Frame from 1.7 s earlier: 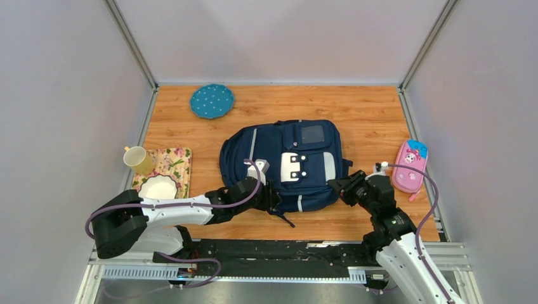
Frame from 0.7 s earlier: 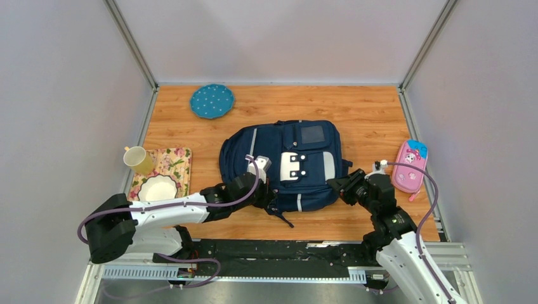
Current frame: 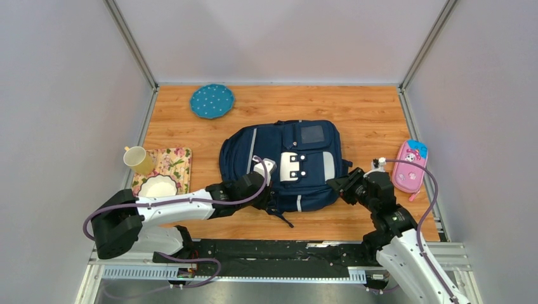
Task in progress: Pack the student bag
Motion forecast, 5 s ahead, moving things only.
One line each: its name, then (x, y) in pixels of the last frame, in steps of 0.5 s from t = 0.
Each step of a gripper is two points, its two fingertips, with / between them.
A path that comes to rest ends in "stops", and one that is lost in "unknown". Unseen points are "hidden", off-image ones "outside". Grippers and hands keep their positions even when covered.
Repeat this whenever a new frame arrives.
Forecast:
robot's left gripper: (270, 197)/(270, 197) (252, 202)/(252, 202) (257, 208)/(257, 208) (267, 210)/(267, 210) (272, 210)/(272, 210) (273, 208)/(273, 208) (263, 208)/(263, 208) (261, 206)/(261, 206) (282, 214)/(282, 214) (290, 215)/(290, 215) (292, 215)/(292, 215)
robot's right gripper: (327, 181)/(331, 185) (328, 174)/(331, 176) (320, 156)/(335, 165) (323, 176)/(332, 187) (291, 190)/(301, 200) (294, 188)/(296, 190) (306, 175)/(306, 175) (308, 165)/(311, 167) (319, 162)/(336, 170) (310, 189)/(319, 198) (296, 195)/(306, 204)

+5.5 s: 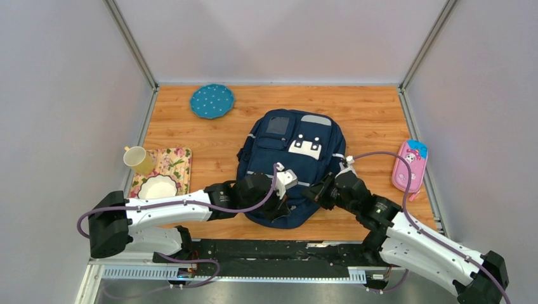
robot's left gripper: (289, 213)/(289, 213) (257, 203)/(257, 203) (267, 213)/(267, 213) (254, 204)/(254, 204) (244, 188)/(244, 188) (242, 183)/(243, 183) (220, 191)/(236, 195) (216, 192)/(233, 197) (227, 194)/(243, 200) stops
robot's right gripper: (303, 192)/(304, 192) (318, 184)/(318, 184) (322, 179)/(322, 180) (323, 178)/(324, 178) (320, 176)/(321, 177) (319, 175)/(320, 176) (329, 159)/(347, 166) (384, 155)/(408, 170) (409, 160)/(427, 180) (407, 153)/(425, 170) (397, 158)/(415, 172)

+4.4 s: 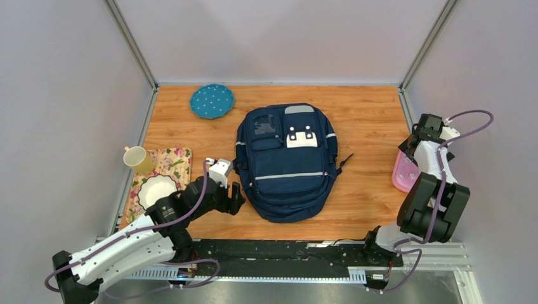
pink pencil case: (409, 166) (404, 166) (399, 165) (394, 164) (389, 164) (384, 163) (379, 162) (374, 162) (369, 161) (364, 160) (359, 160)
robot's right gripper: (410, 154)/(428, 171) (398, 158)/(416, 173) (383, 160)/(401, 171) (391, 148)/(410, 165) (391, 162)/(406, 179) (373, 156)/(384, 168) (360, 157)/(371, 165) (339, 164)/(355, 171) (341, 161)/(355, 167) (342, 160)/(353, 165) (342, 158)/(350, 163)

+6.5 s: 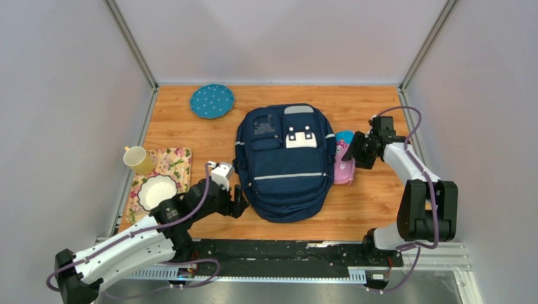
pink pencil case: (344, 158) (342, 157) (340, 156) (339, 158) (339, 160) (339, 162) (338, 163) (338, 165) stops
robot's right gripper: (342, 158)/(353, 164) (343, 160)/(344, 161) (343, 161)/(345, 161) (332, 166)/(340, 165) (329, 166)/(338, 165) (322, 167)/(335, 166) (318, 166)/(334, 165) (317, 166)/(332, 165) (315, 165)/(330, 163) (324, 161)/(345, 163) (337, 168)/(353, 178)

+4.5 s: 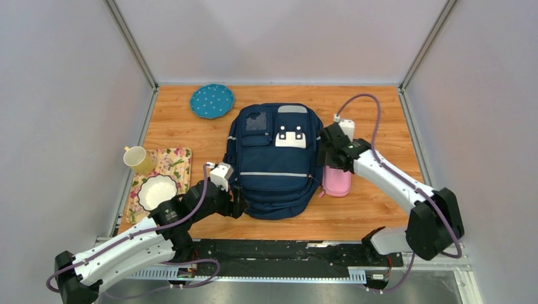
pink pencil case: (337, 169) (337, 169) (335, 166) (332, 162) (328, 164) (326, 164) (329, 164) (337, 164) (342, 165) (340, 168) (340, 170)
robot's left gripper: (232, 197)/(248, 203) (232, 197)/(248, 203) (233, 199)/(249, 205) (234, 198)/(250, 204) (236, 198)/(251, 204) (235, 198)/(251, 204) (235, 198)/(251, 204) (245, 174)/(260, 188) (271, 178)/(277, 198) (273, 172)/(279, 189) (278, 180)/(278, 182)
robot's right gripper: (326, 161)/(347, 164) (337, 169)/(353, 179) (332, 167)/(343, 177) (334, 162)/(341, 169) (325, 169)/(336, 176) (326, 166)/(332, 167) (324, 167)/(333, 168) (339, 165)/(348, 166) (342, 173)/(351, 175) (340, 177)/(348, 178) (340, 177)/(348, 179)

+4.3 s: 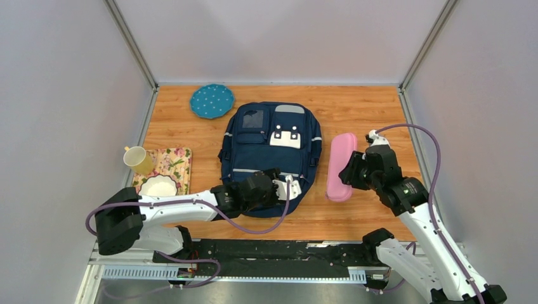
navy blue backpack: (271, 159) (271, 159) (271, 156) (273, 156) (280, 163) (281, 165) (282, 165) (283, 165) (285, 166) stops
pink pencil case: (340, 167) (340, 170) (340, 170) (341, 175) (330, 185) (306, 181) (293, 168) hidden hidden hidden hidden
robot's left gripper: (273, 173)/(278, 189) (274, 172)/(279, 188) (279, 178)/(279, 178) (289, 169)/(289, 169) (297, 163)/(297, 163) (298, 163)/(298, 163) (300, 162)/(300, 162) (299, 161)/(299, 161) (296, 163)/(296, 163) (293, 170)/(301, 183) (246, 166)/(262, 178)
robot's right gripper: (341, 174)/(349, 176) (340, 177)/(348, 178) (341, 178)/(349, 179) (344, 182)/(352, 183) (331, 196)/(337, 198) (308, 185)/(312, 189) (293, 163)/(296, 167) (293, 163)/(304, 174) (313, 169)/(325, 179) (338, 172)/(356, 182) (326, 189)/(345, 197)

